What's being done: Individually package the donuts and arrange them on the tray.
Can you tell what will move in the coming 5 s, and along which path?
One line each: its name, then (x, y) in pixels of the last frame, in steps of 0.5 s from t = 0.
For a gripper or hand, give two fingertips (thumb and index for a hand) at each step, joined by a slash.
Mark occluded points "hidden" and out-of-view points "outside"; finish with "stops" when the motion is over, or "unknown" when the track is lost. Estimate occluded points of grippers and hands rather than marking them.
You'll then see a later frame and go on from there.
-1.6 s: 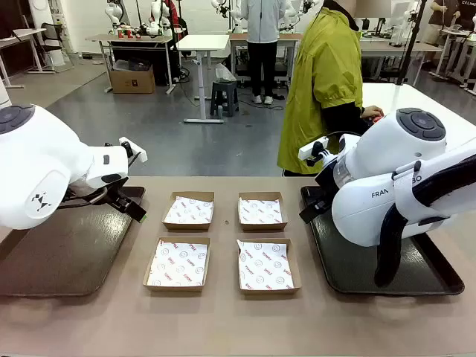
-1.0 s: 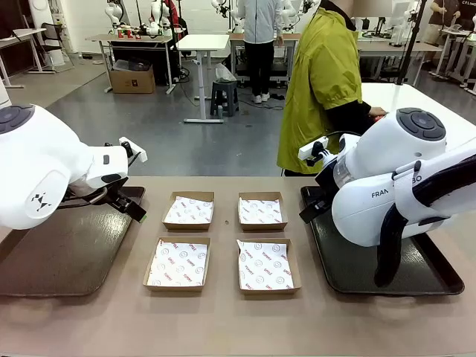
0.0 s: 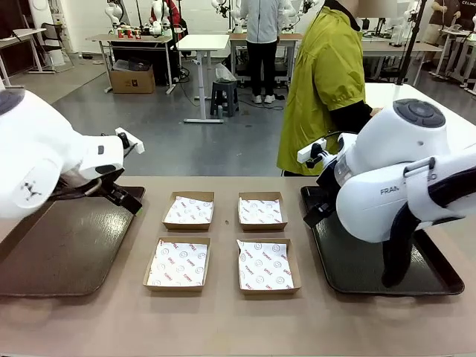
small black serving tray: hidden hidden (370, 119) (362, 119) (343, 119) (304, 120) (263, 122) (239, 128) (235, 137) (230, 138) (220, 144)
chocolate donut with rainbow sprinkles: hidden hidden hidden (371, 119) (340, 119) (293, 118) (247, 120) (223, 125) (216, 134) (210, 136) (199, 144)
yellow frosted donut: hidden hidden hidden hidden (362, 115) (322, 119) (280, 123) (257, 130) (255, 139) (252, 140) (244, 145)
red frosted donut: hidden hidden (366, 110) (358, 108) (344, 108) (314, 109) (279, 113) (262, 118) (261, 126) (256, 126) (244, 130)
chocolate donut with golden flakes: hidden hidden hidden (345, 114) (321, 111) (285, 109) (248, 111) (230, 115) (226, 123) (219, 123) (204, 129)
hand on the left: outside outside outside outside (312, 123)/(305, 125) (265, 117)/(260, 120) (223, 116)/(218, 118) (201, 120)/(196, 121) (193, 128)/(187, 129) (181, 129)/(176, 132) (164, 137)/(160, 141)
hand on the right: (379, 113)/(385, 114) (374, 108)/(379, 109) (369, 103)/(374, 105) (373, 105)/(379, 105) (367, 110)/(372, 109) (339, 116)/(344, 118) (301, 121)/(306, 124) (283, 129)/(289, 131) (285, 138)/(291, 140) (283, 136)/(290, 140) (274, 141)/(282, 144)
robot's left gripper: (139, 213)/(115, 196) (103, 212)/(82, 191) (94, 211)/(73, 189) (103, 187)/(86, 184) (25, 135)/(45, 169) outside outside stops
robot's right gripper: (333, 206)/(309, 225) (369, 205)/(343, 229) (380, 202)/(354, 226) (372, 209)/(349, 215) (428, 222)/(442, 196) (463, 214)/outside (448, 213)/(470, 173) (440, 215)/(458, 176) stops

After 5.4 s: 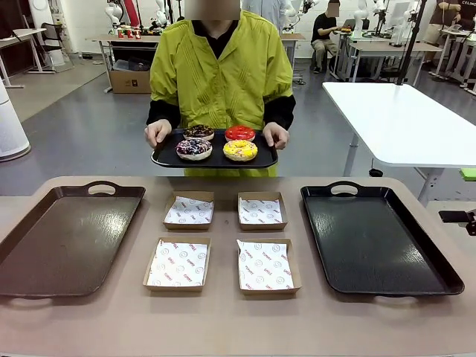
small black serving tray: (216, 149) (218, 150) (229, 147) (236, 143) (241, 141) (243, 141) (245, 140) (242, 139) stops
chocolate donut with rainbow sprinkles: (194, 150) (196, 150) (208, 148) (217, 145) (221, 142) (224, 141) (226, 141) (223, 140) stops
yellow frosted donut: (240, 150) (242, 151) (252, 149) (260, 145) (264, 143) (266, 143) (267, 142) (265, 141) (263, 140) stops
red frosted donut: (239, 134) (241, 135) (251, 133) (257, 130) (261, 128) (263, 127) (264, 126) (261, 126) stops
chocolate donut with golden flakes: (199, 133) (200, 134) (211, 132) (218, 129) (223, 127) (225, 126) (226, 126) (224, 126) stops
hand on the left: (158, 141)/(154, 147) (161, 142)/(156, 147) (174, 140)/(169, 144) (183, 137)/(178, 141) (188, 135)/(183, 139) (191, 135)/(186, 139) (192, 134)/(188, 138) (190, 134)/(185, 137) stops
hand on the right: (271, 145)/(278, 147) (271, 146)/(279, 148) (281, 144)/(288, 146) (287, 140)/(294, 143) (290, 138)/(297, 140) (292, 138)/(299, 140) (293, 138)/(299, 140) (290, 137)/(297, 139) stops
robot's left gripper: outside outside outside (55, 136)/(32, 158) (125, 202)/(87, 200) (148, 229)/(111, 224) (164, 254)/(128, 249) (165, 258)/(129, 254) (164, 257)/(128, 254) (167, 259)/(132, 260) (165, 261)/(141, 260)

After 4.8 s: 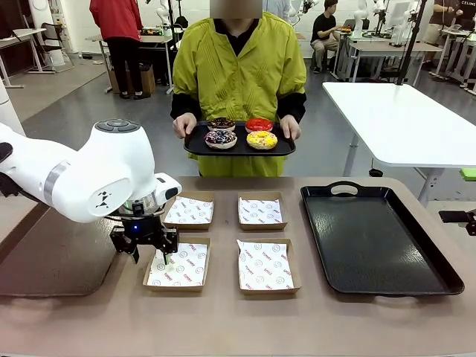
paper-lined cardboard box: (178, 264) (179, 262) (180, 259) (179, 247) (173, 202) (171, 179) stops
small black serving tray: (239, 138) (239, 138) (238, 137) (237, 135) (239, 133) (237, 132) (238, 134) (243, 136) (249, 137) (255, 138) (252, 135)
chocolate donut with rainbow sprinkles: (221, 139) (220, 138) (219, 137) (218, 135) (220, 133) (219, 133) (219, 131) (203, 132) (186, 158) (178, 177) (181, 178)
yellow frosted donut: (262, 140) (261, 139) (260, 138) (260, 136) (261, 135) (260, 134) (261, 136) (265, 137) (272, 138) (277, 139) (274, 136)
red frosted donut: (259, 126) (258, 125) (258, 124) (257, 123) (258, 121) (257, 120) (258, 121) (262, 123) (266, 124) (271, 125) (271, 125)
chocolate donut with golden flakes: (221, 125) (220, 124) (220, 123) (219, 122) (221, 120) (220, 119) (221, 121) (225, 123) (229, 124) (234, 126) (234, 124)
hand on the left: (187, 132)/(183, 137) (187, 132)/(182, 136) (186, 131)/(182, 136) (186, 129)/(182, 134) (189, 122)/(182, 129) (215, 121)/(209, 129) (231, 122)/(228, 131) (215, 124)/(202, 126) (204, 154)/(188, 156) (200, 174)/(181, 175) (190, 119)/(186, 125)
hand on the right: (288, 137)/(294, 138) (288, 135)/(294, 138) (288, 133)/(293, 137) (289, 131)/(293, 136) (290, 131)/(294, 135) (289, 131)/(293, 135) (290, 132)/(294, 136) (294, 132)/(298, 136) (299, 133)/(303, 137) (304, 134)/(309, 138) (304, 134)/(309, 138)
robot's left gripper: (157, 264)/(150, 263) (154, 261)/(152, 261) (155, 258)/(155, 258) (156, 245)/(156, 245) (145, 189)/(145, 189) (148, 169)/(148, 169) stops

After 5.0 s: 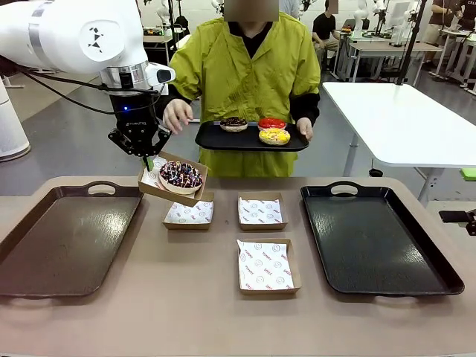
paper-lined cardboard box: (173, 178) (173, 178) (162, 171) (121, 179) (66, 208) (49, 223) (50, 222) (52, 229) (55, 241) (61, 246) (68, 247)
small black serving tray: (252, 135) (237, 139) (231, 139) (236, 138) (245, 137) stops
chocolate donut with rainbow sprinkles: (181, 178) (181, 178) (170, 171) (131, 178) (79, 208) (61, 222) (62, 221) (64, 228) (68, 241) (72, 246) (78, 246)
yellow frosted donut: (274, 136) (260, 139) (253, 139) (258, 138) (268, 137) stops
red frosted donut: (271, 125) (256, 127) (249, 127) (254, 127) (264, 125) (267, 125) (268, 123) (267, 123) stops
chocolate donut with golden flakes: (234, 124) (217, 127) (210, 128) (215, 127) (225, 125) stops
hand on the left: (190, 119)/(186, 125) (180, 130)/(176, 136) (175, 135)/(172, 141) (180, 133)/(177, 139) (190, 130)/(187, 137) (194, 128)/(191, 134) (196, 126)/(193, 133) (195, 126)/(192, 133) stops
hand on the right: (304, 134)/(309, 138) (288, 135)/(293, 139) (282, 135)/(286, 139) (287, 134)/(291, 138) (297, 133)/(301, 138) (300, 134)/(305, 138) (302, 134)/(305, 137) (301, 132)/(304, 137) stops
robot's left gripper: (150, 169)/(149, 169) (150, 169)/(149, 169) (150, 169)/(149, 169) (96, 156)/(96, 156) (46, 195)/(46, 195) (24, 213)/(24, 213) (24, 211)/(24, 211) (26, 216)/(25, 216) (35, 231)/(34, 231) (37, 235)/(37, 235) (43, 232)/(42, 232)
robot's right gripper: (443, 216)/(461, 176) (443, 216)/(461, 176) (439, 214)/(456, 174) (384, 195)/(372, 159) (331, 207)/(304, 181) (312, 228)/(280, 209) (315, 221)/(285, 200) (328, 248)/(288, 245) (320, 265)/(281, 268) (312, 262)/(276, 265) (313, 266)/(277, 268)

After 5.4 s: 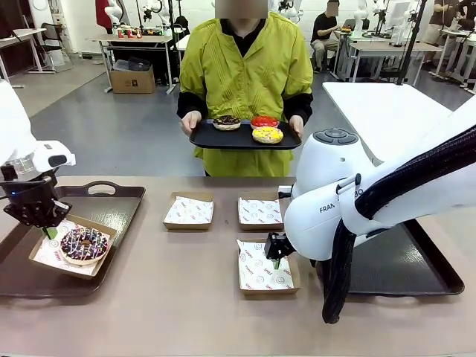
paper-lined cardboard box: (268, 266) (268, 266) (267, 268) (269, 271) (271, 245) (267, 208) (263, 172) (261, 159) stops
yellow frosted donut: (268, 135) (267, 135) (267, 135) (268, 135) (266, 136) (263, 135) (261, 134) (261, 134) (256, 122) (252, 126) (256, 145)
hand on the left: (191, 127)/(189, 135) (191, 127)/(189, 135) (191, 128)/(189, 135) (192, 128)/(189, 135) (190, 128)/(188, 135) (220, 126)/(215, 133) (249, 124)/(242, 131) (267, 130)/(261, 135) (265, 119)/(259, 126) (256, 116)/(251, 129) (245, 119)/(239, 131)
robot's left gripper: (51, 235)/(51, 235) (70, 238)/(38, 237) (71, 240)/(35, 238) (70, 243)/(33, 244) (60, 204)/(30, 218) outside outside outside stops
robot's right gripper: (310, 265)/(278, 266) (302, 266)/(282, 267) (293, 266)/(289, 266) (292, 268)/(291, 268) (299, 239)/(299, 240) (302, 167)/(302, 167) (290, 152)/(289, 152) (287, 161)/(286, 161) (287, 156)/(286, 156) stops

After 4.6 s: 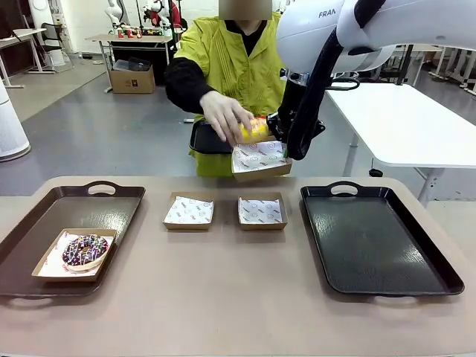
paper-lined cardboard box: (261, 158) (261, 160) (263, 161) (300, 171) (350, 197) (350, 225) (347, 231) stops
small black serving tray: (245, 138) (243, 138) (238, 139) (229, 140) (224, 140) (228, 141) (239, 139) (244, 137) stops
yellow frosted donut: (252, 131) (257, 149) (261, 159) (294, 170) (342, 196) (344, 224) (341, 230) stops
red frosted donut: (262, 124) (259, 125) (256, 127) (249, 128) (244, 128) (247, 129) (259, 127) (263, 126) stops
chocolate donut with golden flakes: (225, 123) (223, 125) (219, 127) (210, 129) (206, 129) (208, 129) (220, 128) (225, 126) stops
hand on the left: (254, 119)/(250, 132) (243, 119)/(237, 130) (213, 124)/(208, 133) (176, 133)/(173, 141) (172, 135)/(167, 141) (175, 135)/(170, 141) (187, 134)/(182, 139) (192, 131)/(188, 137) stops
hand on the right: outside outside outside (281, 136)/(285, 140) (276, 137)/(281, 141) (279, 137)/(283, 141) (292, 135)/(296, 139) (296, 134)/(300, 138) stops
robot's left gripper: outside outside outside outside (60, 123)/(33, 150) (124, 159)/(92, 171) (146, 183)/(114, 186) (171, 202)/(139, 200) (177, 216)/(148, 212) stops
robot's right gripper: (287, 156)/(286, 156) (287, 156)/(286, 156) (287, 156)/(286, 156) (320, 160)/(319, 160) (391, 193)/(390, 193) (377, 220)/(377, 220) (373, 226)/(372, 226) stops

